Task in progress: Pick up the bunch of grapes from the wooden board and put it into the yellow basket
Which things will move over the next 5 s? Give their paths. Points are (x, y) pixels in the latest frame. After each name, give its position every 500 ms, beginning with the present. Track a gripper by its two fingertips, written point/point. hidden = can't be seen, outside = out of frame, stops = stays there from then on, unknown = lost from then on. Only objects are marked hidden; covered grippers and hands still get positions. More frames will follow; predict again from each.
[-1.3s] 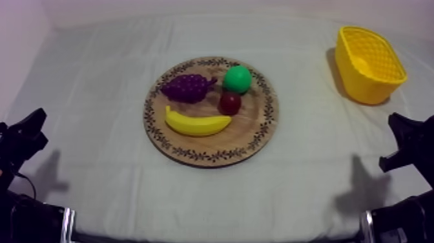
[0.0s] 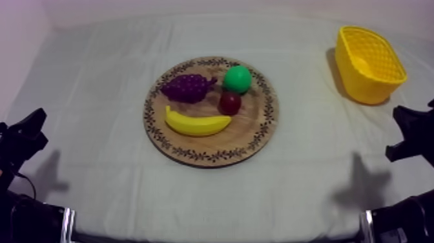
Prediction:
robot's right gripper: (400, 117)/(401, 116) (404, 56)/(404, 56) outside outside outside (217, 19)/(218, 18) (206, 29)/(211, 19) (202, 41)/(216, 10) (200, 69)/(210, 37) (201, 90)/(209, 62) (193, 103)/(200, 79)

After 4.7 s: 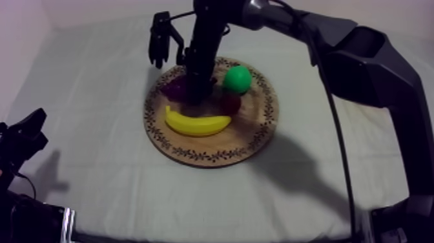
purple bunch of grapes: (188, 88) (189, 86) (212, 39) hidden hidden (391, 14) (387, 42) (371, 64) (367, 74) stops
robot's right gripper: (197, 98)/(204, 70) (194, 96)/(201, 74) (218, 52)/(227, 29) outside outside (382, 14)/(407, 16) (374, 42)/(397, 42) (361, 51)/(390, 50) (372, 41)/(403, 40) (395, 35)/(421, 34) (403, 61)/(429, 58)

